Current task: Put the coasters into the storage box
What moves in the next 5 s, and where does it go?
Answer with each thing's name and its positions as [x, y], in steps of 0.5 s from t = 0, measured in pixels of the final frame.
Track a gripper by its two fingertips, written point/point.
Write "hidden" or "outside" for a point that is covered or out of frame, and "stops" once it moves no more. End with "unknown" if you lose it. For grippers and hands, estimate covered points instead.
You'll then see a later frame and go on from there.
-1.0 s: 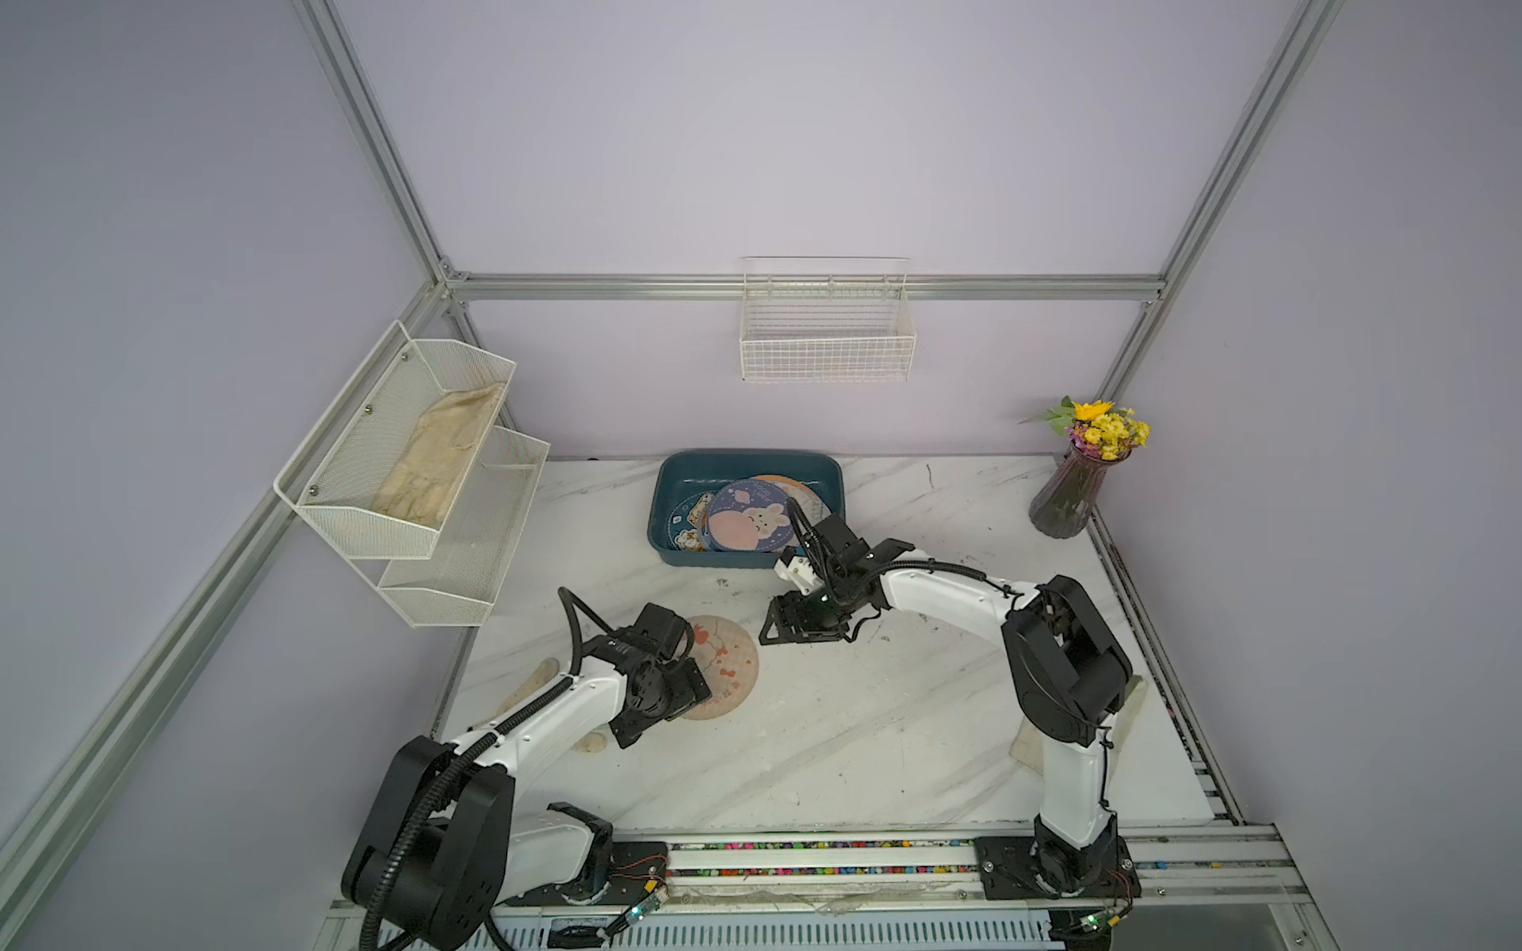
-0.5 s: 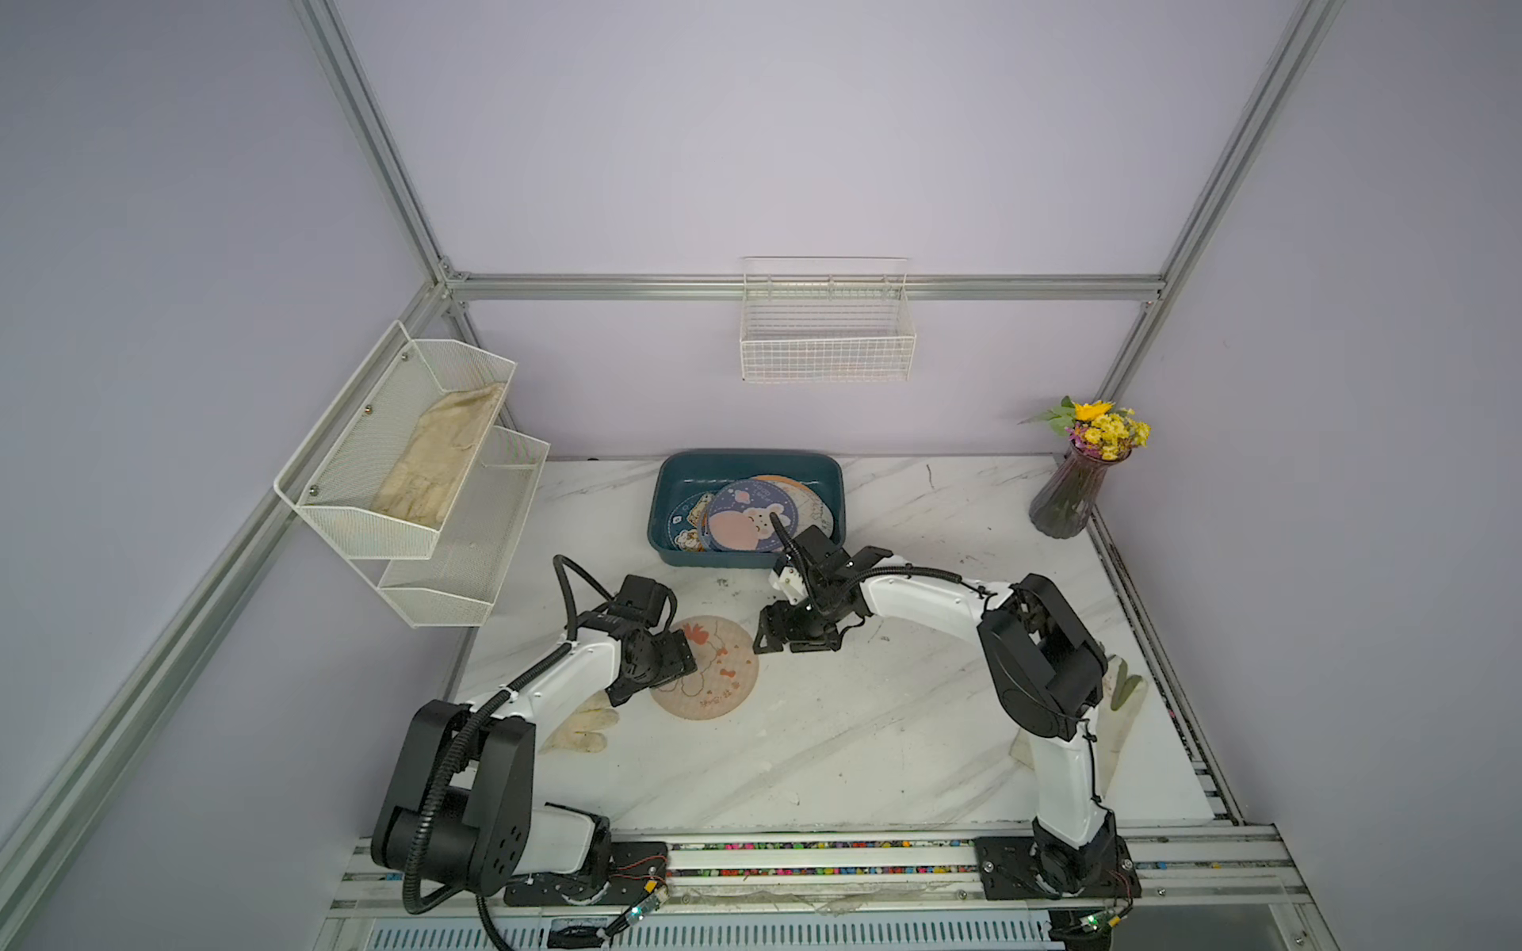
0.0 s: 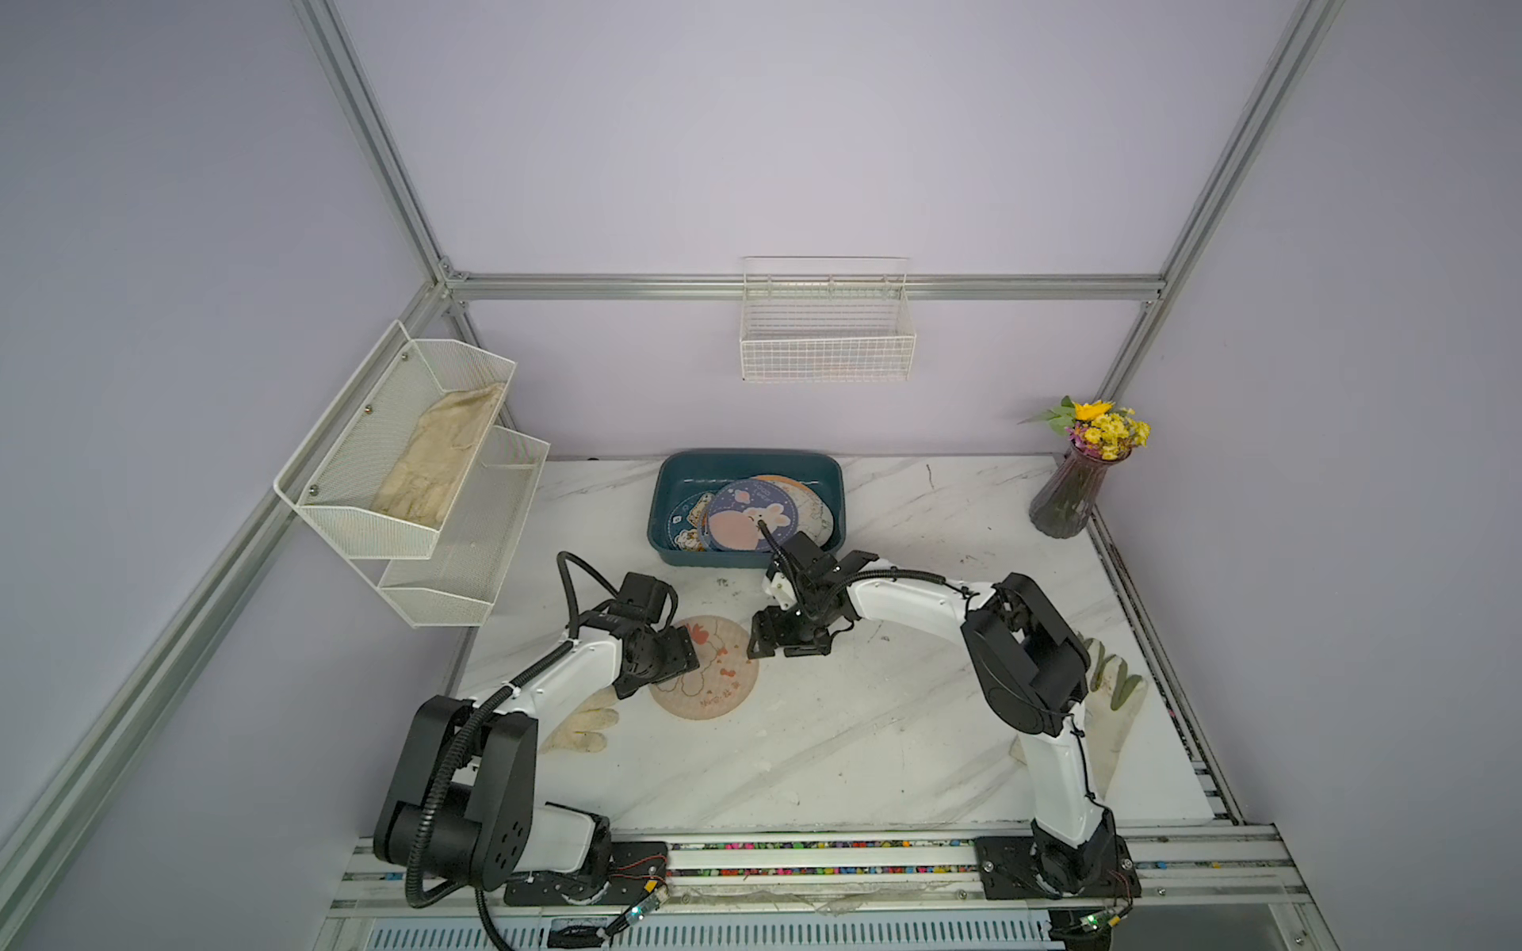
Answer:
round pink patterned coaster: [706, 668] [706, 666] [712, 664] [715, 663] [721, 663] [712, 609] [740, 520] [766, 502] [770, 509] [752, 520] [752, 521]
robot's left gripper: [643, 679]/[689, 660] [650, 670]/[693, 654] [662, 665]/[701, 650] [673, 664]/[702, 653] [691, 663]/[692, 663] [705, 609]/[706, 609] [741, 511]/[742, 510] [781, 487]/[783, 487] [745, 497]/[752, 496] [702, 497]/[740, 494] [679, 522]/[733, 517]
robot's right gripper: [748, 656]/[783, 655] [738, 650]/[769, 650] [735, 651]/[765, 651] [735, 651]/[765, 651] [745, 653]/[776, 653] [791, 632]/[823, 637] [819, 631]/[852, 639] [834, 628]/[867, 637] [836, 627]/[868, 637] [835, 624]/[867, 634] [845, 601]/[881, 612]

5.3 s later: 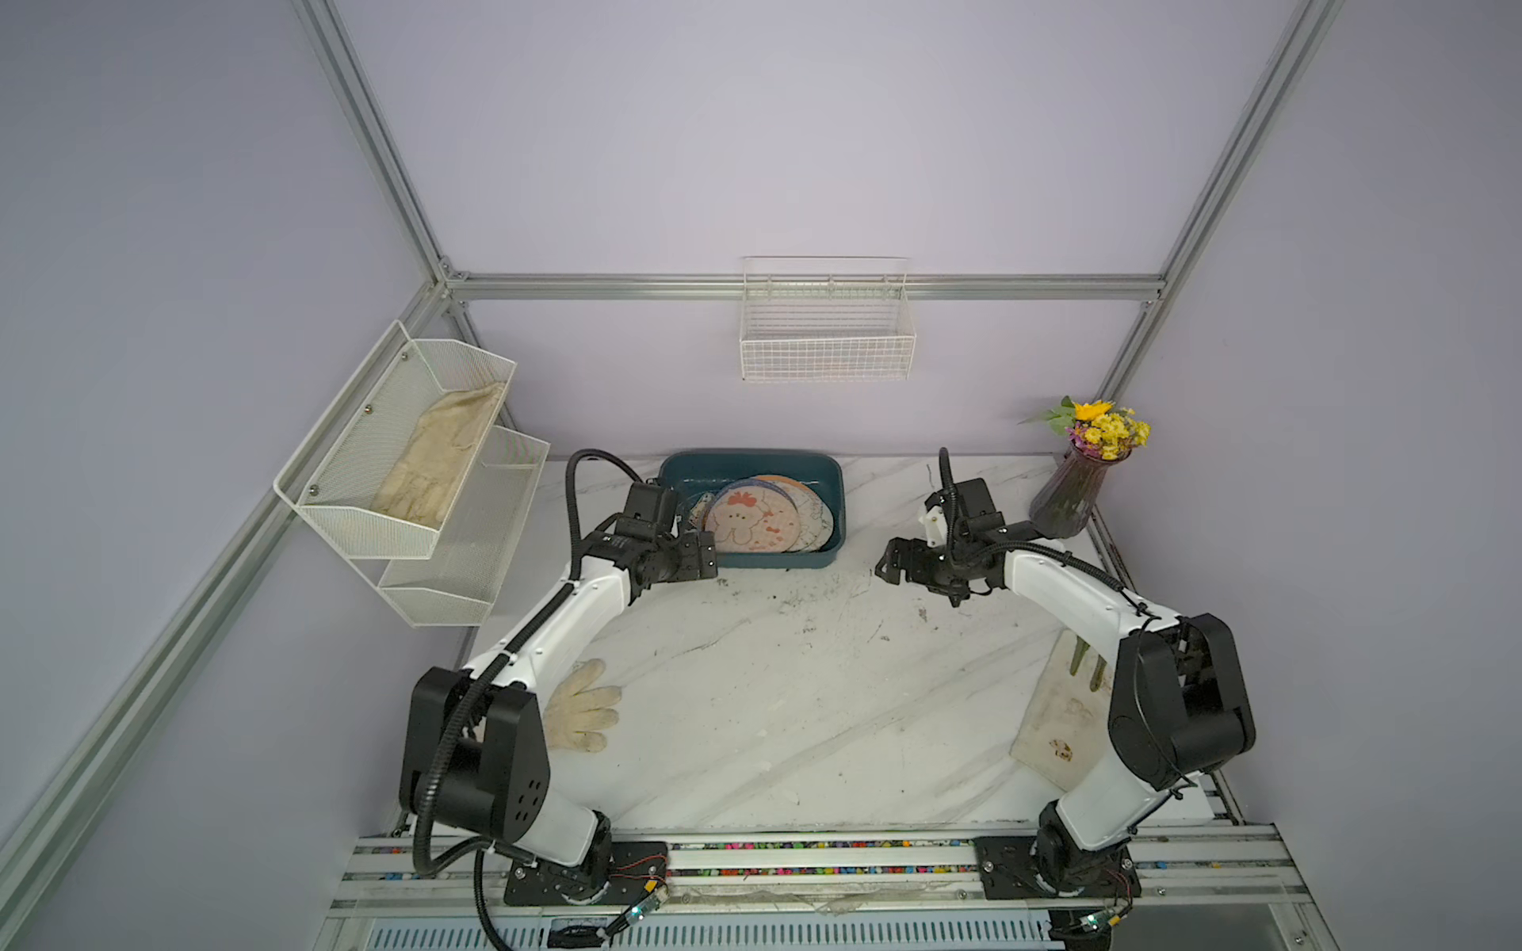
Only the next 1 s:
robot's left gripper: [652, 562]/[710, 556] [598, 581]/[659, 571] [569, 582]/[630, 571]
robot's right gripper: [876, 571]/[923, 582] [928, 539]/[983, 541] [957, 566]/[1011, 568]

